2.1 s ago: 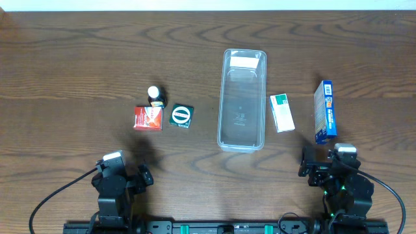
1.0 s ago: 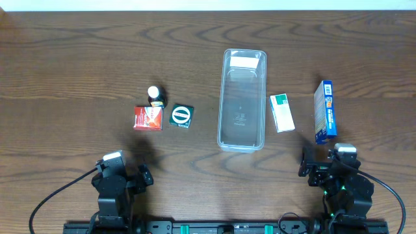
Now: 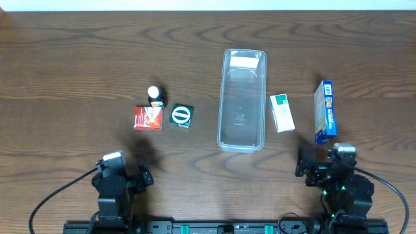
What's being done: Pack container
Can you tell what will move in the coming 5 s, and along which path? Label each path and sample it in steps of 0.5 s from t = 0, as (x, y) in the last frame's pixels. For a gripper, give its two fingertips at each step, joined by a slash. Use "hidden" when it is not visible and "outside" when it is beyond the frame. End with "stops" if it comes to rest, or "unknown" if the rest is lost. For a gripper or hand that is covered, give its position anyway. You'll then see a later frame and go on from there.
blue and white carton: (325, 112) (325, 112) (325, 112) (325, 112) (325, 111) (321, 102) (287, 81) (251, 78) (247, 77) (243, 80) (240, 81)
robot's right gripper: (300, 148)/(331, 149) (306, 129)/(338, 127) (320, 88)/(355, 95) (314, 94)/(344, 99) (316, 103)/(328, 105) (330, 90)/(334, 91) (283, 69)/(286, 69) (251, 74)/(254, 74) (248, 68)/(252, 69) (244, 72)/(248, 73) (238, 73)/(246, 75)

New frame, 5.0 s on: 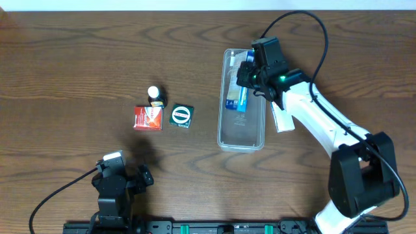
blue and white carton: (240, 81) (232, 86) (233, 87) (240, 89) (248, 89) (251, 90) (262, 91) (265, 91) (265, 91) (264, 92) (262, 94)
clear plastic container: (242, 100) (242, 100) (242, 100) (243, 100) (244, 100) (248, 100) (259, 101) (262, 101) stops
robot's right gripper: (238, 73)/(246, 75) (232, 66)/(248, 67) (226, 73)/(226, 73) (231, 83)/(231, 83) (233, 85)/(233, 85) (252, 91)/(252, 91) (255, 92)/(255, 92) (281, 75)/(281, 75) (285, 85)/(285, 85) (284, 84)/(284, 84) (276, 92)/(276, 92)

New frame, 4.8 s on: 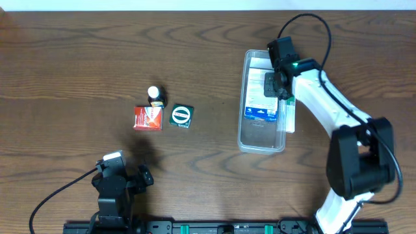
blue and white carton: (262, 94) (262, 94) (259, 94) (253, 94) (247, 94) stops
white and green box: (287, 114) (288, 114) (289, 114) (289, 114) (289, 114) (289, 114) (291, 114) (293, 110) (276, 101) (260, 92) hidden
clear plastic container: (263, 101) (265, 101) (261, 101) (255, 101) (249, 101) (248, 101) (248, 101) (248, 101) (250, 101) stops
robot's right gripper: (279, 89)/(279, 89) (274, 84)/(276, 84) (302, 74)/(307, 74) (282, 83)/(284, 84) (274, 96)/(295, 101) (278, 104)/(302, 108) (286, 115)/(300, 118) (293, 99)/(303, 101) (257, 80)/(267, 80) (246, 84)/(261, 84) (249, 76)/(265, 75)

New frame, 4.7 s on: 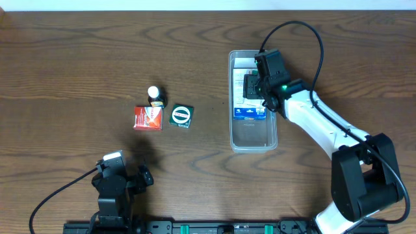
robot's left gripper: (110, 166)/(142, 158) (110, 166)/(142, 158) (110, 166)/(142, 158) (110, 166)/(142, 158) (110, 166)/(142, 158) (110, 166)/(142, 158) (105, 153)/(138, 146) (120, 139)/(152, 136) (116, 90)/(152, 92) (124, 100)/(157, 103) (130, 108)/(160, 110)
robot's right gripper: (246, 83)/(264, 84) (253, 71)/(261, 71) (241, 90)/(243, 90) (247, 94)/(248, 94) (246, 84)/(251, 83) (309, 67)/(332, 74) (310, 77)/(344, 89) stops

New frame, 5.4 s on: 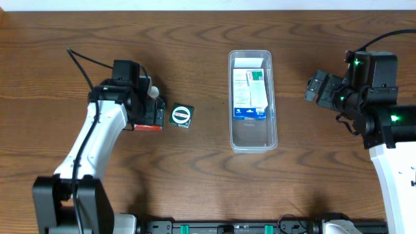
dark bottle with white cap: (156, 98) (156, 98) (156, 98) hidden hidden (159, 98) (161, 101) (161, 95) (215, 107) hidden hidden
robot's left gripper: (130, 114)/(160, 117) (132, 122)/(161, 123) (126, 95)/(157, 96) (137, 89)/(164, 90) (148, 88)/(167, 89) (152, 90)/(164, 90) (153, 95)/(161, 95) (153, 87)/(162, 88) (206, 101)/(214, 105) (240, 105)/(247, 110) (247, 92)/(254, 97)

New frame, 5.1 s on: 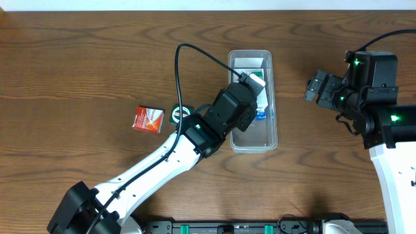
robot's left gripper: (245, 94)/(252, 99) (245, 111)/(252, 115) (245, 121)/(252, 125) (239, 115)/(246, 119) (239, 108)/(248, 114) (236, 105)/(251, 115) (179, 95)/(208, 103) (123, 109)/(154, 108) (133, 118)/(161, 120) (137, 123)/(161, 124) (133, 117)/(157, 118)

